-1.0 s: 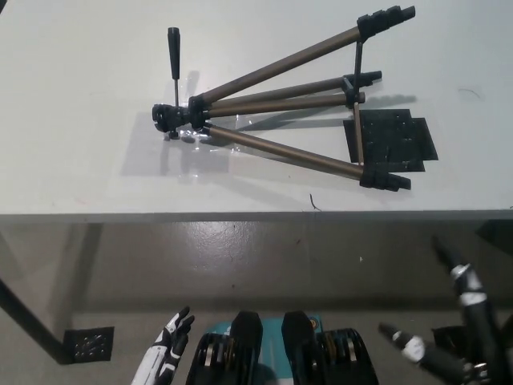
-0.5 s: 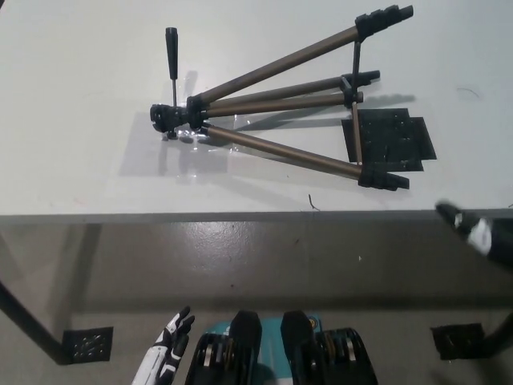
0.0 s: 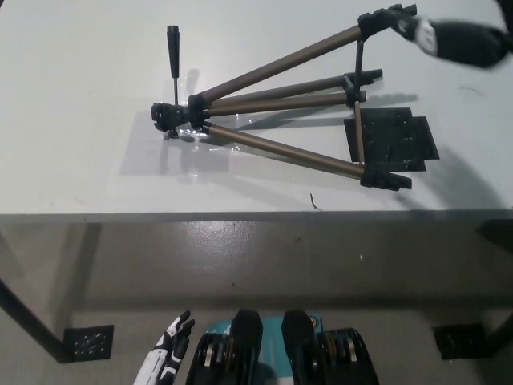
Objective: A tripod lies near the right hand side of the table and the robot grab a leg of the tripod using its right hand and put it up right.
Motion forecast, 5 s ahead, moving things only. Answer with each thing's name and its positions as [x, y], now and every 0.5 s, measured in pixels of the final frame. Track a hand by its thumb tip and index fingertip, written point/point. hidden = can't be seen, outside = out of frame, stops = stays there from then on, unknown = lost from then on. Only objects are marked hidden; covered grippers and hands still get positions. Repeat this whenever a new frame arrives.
bronze and black tripod: [290, 101] [290, 101] [290, 101] [294, 100] [301, 101] [306, 97] [301, 61] [290, 24] [282, 36] [277, 48] [278, 55]
left robot hand: [186, 338]/[188, 312] [187, 338]/[189, 310] [187, 335]/[190, 305] [189, 332]/[192, 302] [190, 332]/[194, 301] stops
right robot hand: [380, 14]/[453, 0] [343, 1]/[374, 0] [307, 51]/[303, 3] [294, 81]/[277, 20] [305, 79]/[295, 51] [318, 68]/[308, 46] [324, 36]/[317, 12] [328, 10]/[338, 5] [320, 32]/[340, 20] [314, 54]/[325, 39] [312, 58]/[321, 32]

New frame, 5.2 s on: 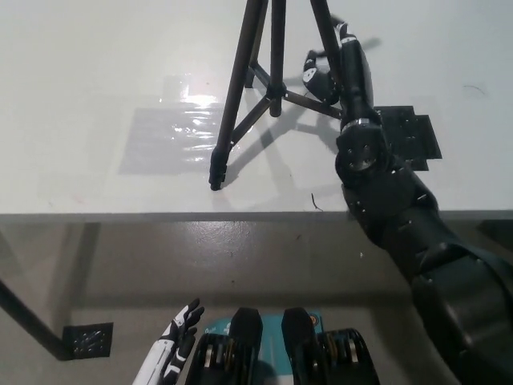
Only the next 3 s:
left robot hand: [193, 331]/[198, 300] [193, 331]/[198, 300] [194, 333]/[198, 303] [194, 334]/[198, 304] [195, 334]/[199, 305] [196, 337]/[199, 307] [193, 350]/[197, 319]
right robot hand: [312, 52]/[330, 18] [289, 31]/[340, 0] [315, 46]/[375, 0] [354, 173]/[417, 101] [393, 320]/[461, 227] [370, 381]/[403, 294] [369, 383]/[402, 304]

